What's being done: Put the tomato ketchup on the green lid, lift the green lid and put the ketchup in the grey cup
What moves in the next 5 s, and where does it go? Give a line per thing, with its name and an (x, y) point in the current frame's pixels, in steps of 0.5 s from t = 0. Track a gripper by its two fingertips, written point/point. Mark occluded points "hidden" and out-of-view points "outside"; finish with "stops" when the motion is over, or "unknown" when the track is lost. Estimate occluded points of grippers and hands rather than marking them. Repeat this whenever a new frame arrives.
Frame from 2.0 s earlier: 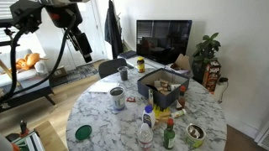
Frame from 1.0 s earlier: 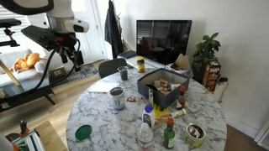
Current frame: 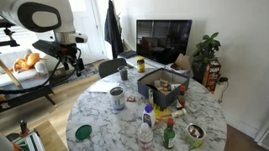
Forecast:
gripper: (80, 76)/(68, 71) (92, 79)/(82, 75) (96, 85)/(86, 82) (96, 84)/(87, 81) (101, 88)/(95, 82) (105, 94)/(100, 87) (107, 96)/(103, 90) (111, 96)/(108, 90) (112, 96)/(110, 93) (114, 97)/(112, 94) (113, 95)/(113, 95)

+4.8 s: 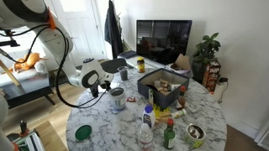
gripper: (113, 96)/(113, 95) (112, 94)/(112, 94) (97, 92)/(97, 92) (94, 95)/(92, 93) (105, 94)/(100, 88) (107, 94)/(103, 87) (113, 94)/(109, 88) (114, 95)/(112, 91) (114, 95)/(112, 93) (115, 96)/(112, 92) (114, 95)/(114, 94)

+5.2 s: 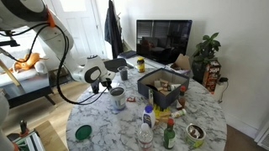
green lid: (84, 132) (84, 132) (84, 132) (84, 132) (84, 132) (84, 132) (84, 130) (86, 126) (89, 121) (91, 116) (93, 111)
red ketchup packet: hidden hidden (95, 94) (88, 114) (87, 128) (85, 131) (85, 131) (87, 126) (89, 121) (91, 116) (93, 111)
gripper: (113, 95)/(113, 95) (109, 93)/(109, 93) (94, 94)/(94, 94) (83, 113)/(83, 113) (87, 127)/(87, 127) (84, 131)/(84, 131) (86, 128)/(86, 128) (88, 125)/(87, 125) (90, 117)/(90, 117) (91, 112)/(91, 112) (94, 106)/(94, 106)

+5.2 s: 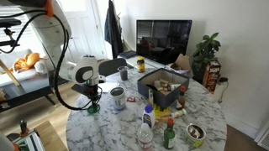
gripper: (94, 105)/(94, 105) (95, 108)/(90, 105) (98, 112)/(90, 106) (100, 114)/(94, 107) (99, 116)/(95, 110) (98, 115)/(95, 110) (98, 114)/(96, 111) stops

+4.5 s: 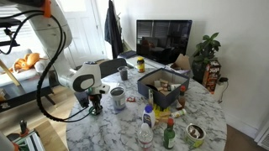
green lid: (95, 110) (94, 108) (93, 106) (94, 103) (101, 93) (111, 87) (115, 88) (118, 90) (119, 89) (118, 88) (111, 87)
red ketchup packet: (95, 110) (94, 108) (93, 106) (93, 102) (100, 93) (110, 87) (115, 88) (116, 90) (117, 89) hidden hidden
gripper: (98, 114)/(98, 114) (97, 112)/(97, 112) (96, 107)/(96, 107) (97, 106)/(97, 106) (105, 95)/(105, 95) (115, 87)/(115, 87) (119, 88)/(119, 88) (122, 92)/(122, 92) (122, 87)/(122, 87) (121, 87)/(121, 87) (116, 86)/(115, 86)

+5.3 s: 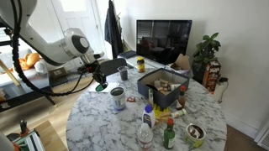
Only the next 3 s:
green lid: (101, 87) (95, 92) (88, 98) (89, 103) (95, 107) stops
gripper: (106, 88)/(106, 88) (91, 93)/(91, 93) (89, 102)/(89, 102) (95, 103)/(95, 103) (100, 103)/(96, 102) (101, 92)/(92, 90) (102, 78)/(93, 76)

